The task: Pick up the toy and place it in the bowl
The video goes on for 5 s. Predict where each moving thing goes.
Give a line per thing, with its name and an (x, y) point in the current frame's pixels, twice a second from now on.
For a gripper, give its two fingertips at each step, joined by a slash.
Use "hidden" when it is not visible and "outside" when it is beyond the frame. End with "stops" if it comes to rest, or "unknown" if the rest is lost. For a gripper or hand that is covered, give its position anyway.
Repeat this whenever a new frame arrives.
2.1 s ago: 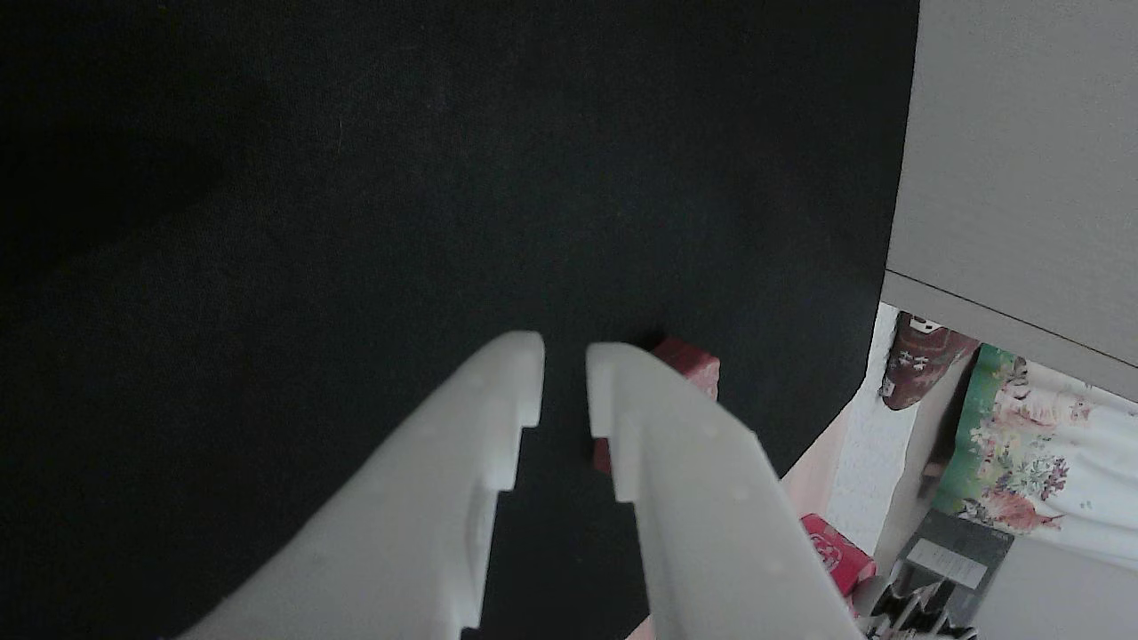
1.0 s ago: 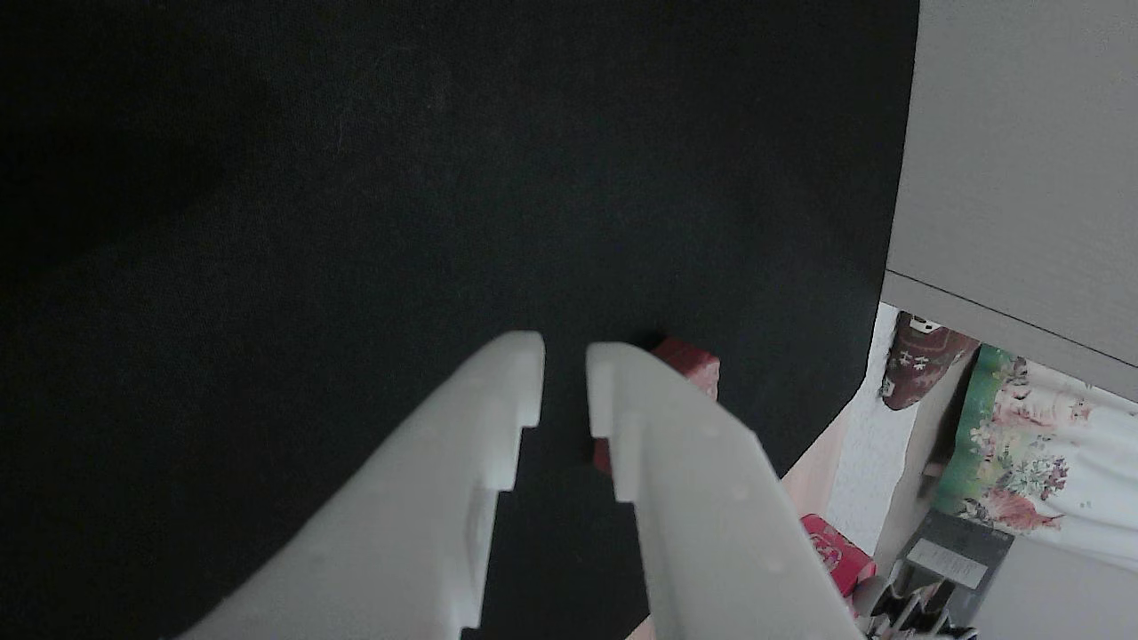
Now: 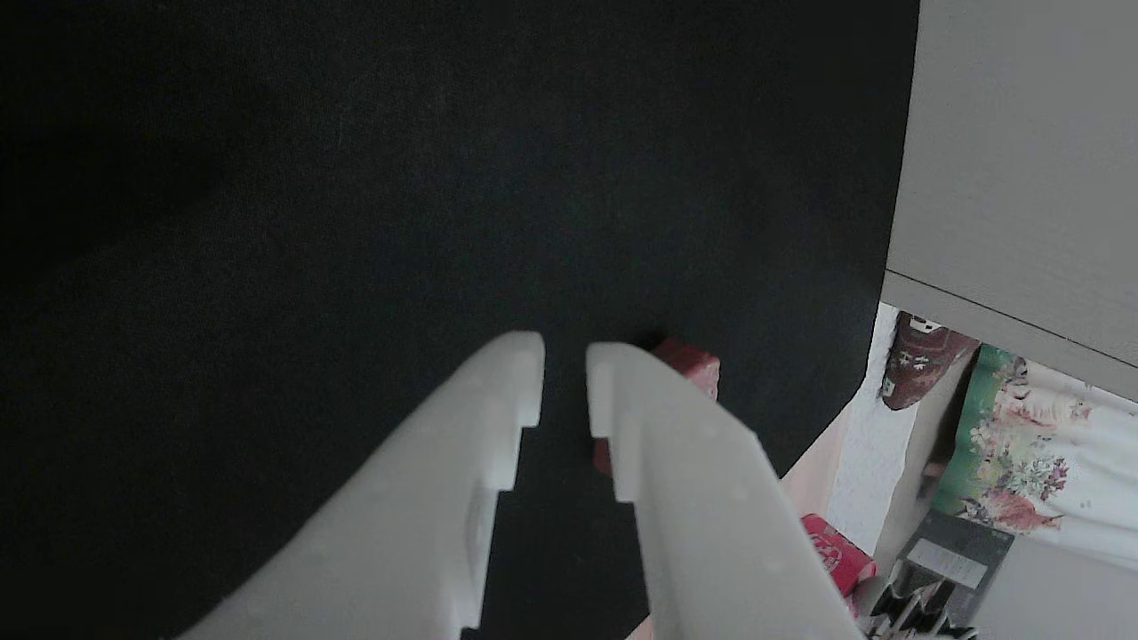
pink toy meat block: (656, 407) (658, 402) (658, 404) (589, 377) (517, 306) (446, 235) (411, 203) (430, 231) (471, 229) (490, 200) (542, 207)
white robot gripper: (532, 336)/(597, 347) (532, 336)/(597, 347) (532, 336)/(597, 347) (532, 336)/(597, 347) (532, 335)/(598, 346) (533, 335)/(599, 345) (534, 334)/(600, 345) (535, 333)/(601, 345) (536, 332)/(601, 345) (537, 332)/(602, 345) (537, 332)/(651, 347)

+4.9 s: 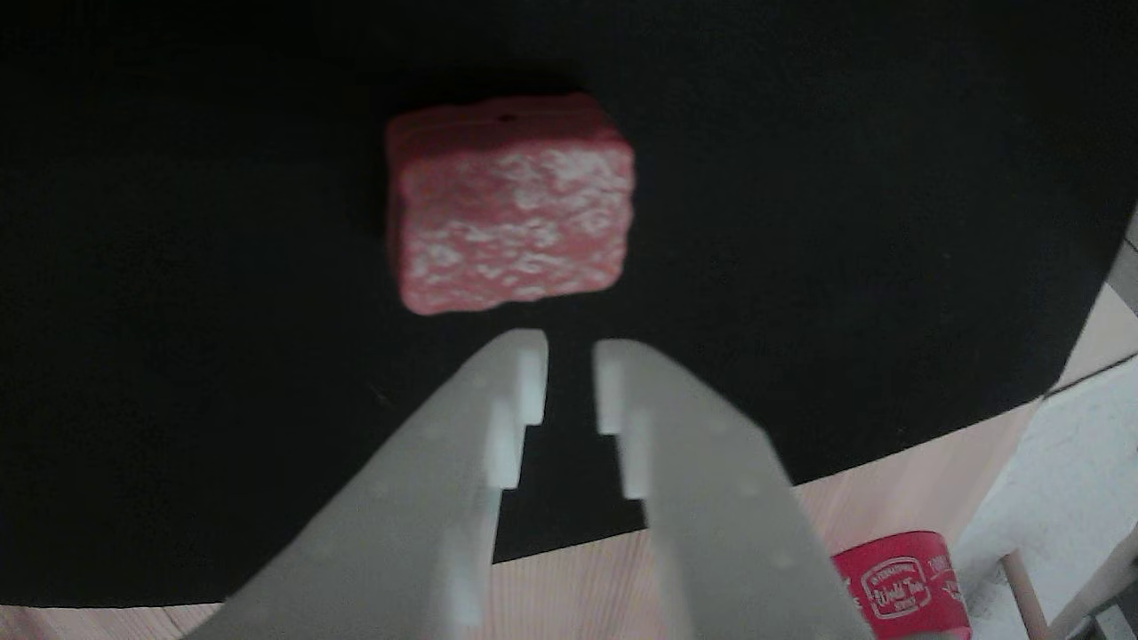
pink toy meat block: (510, 203) (671, 225) (832, 247) (832, 345) (790, 384) (720, 384) (677, 385) (676, 385) (665, 374) (644, 349) (622, 324)
white robot gripper: (537, 332)/(605, 343) (537, 332)/(836, 364) (537, 332)/(1067, 384) (537, 332)/(1067, 384) (535, 332)/(1005, 375) (531, 331)/(901, 359) (528, 331)/(839, 350) (527, 331)/(838, 350) (527, 332)/(845, 351) (529, 334)/(868, 351) (532, 336)/(891, 352)

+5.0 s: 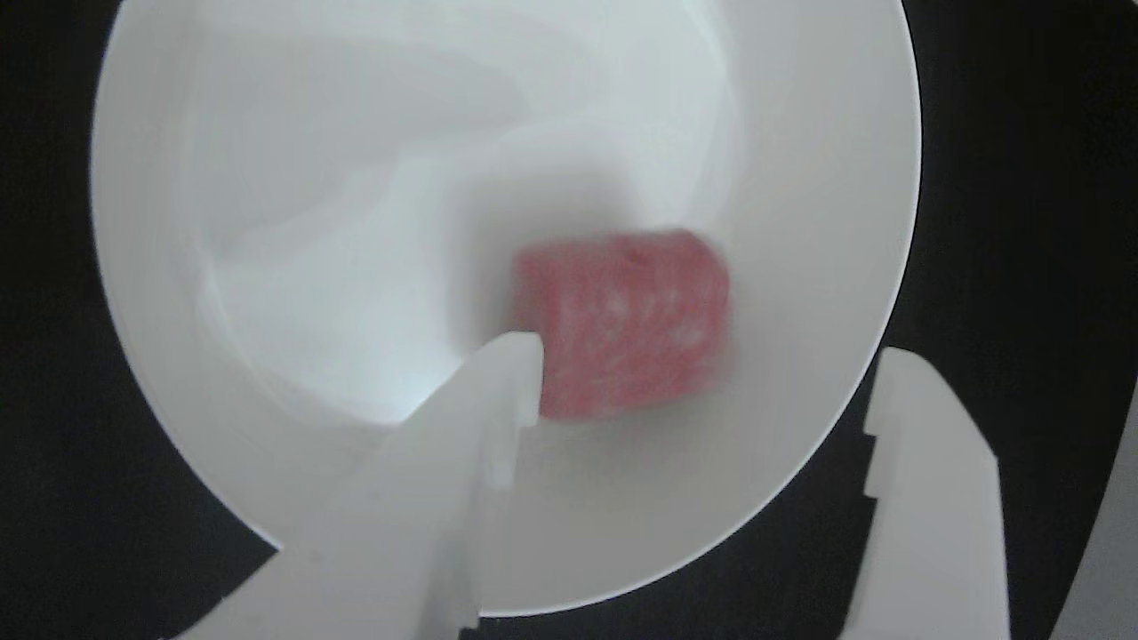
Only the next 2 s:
pink toy meat block: (622, 324) (356, 64) hidden hidden hidden
white robot gripper: (532, 336)/(891, 352) (530, 336)/(622, 347) (532, 336)/(605, 347) stops

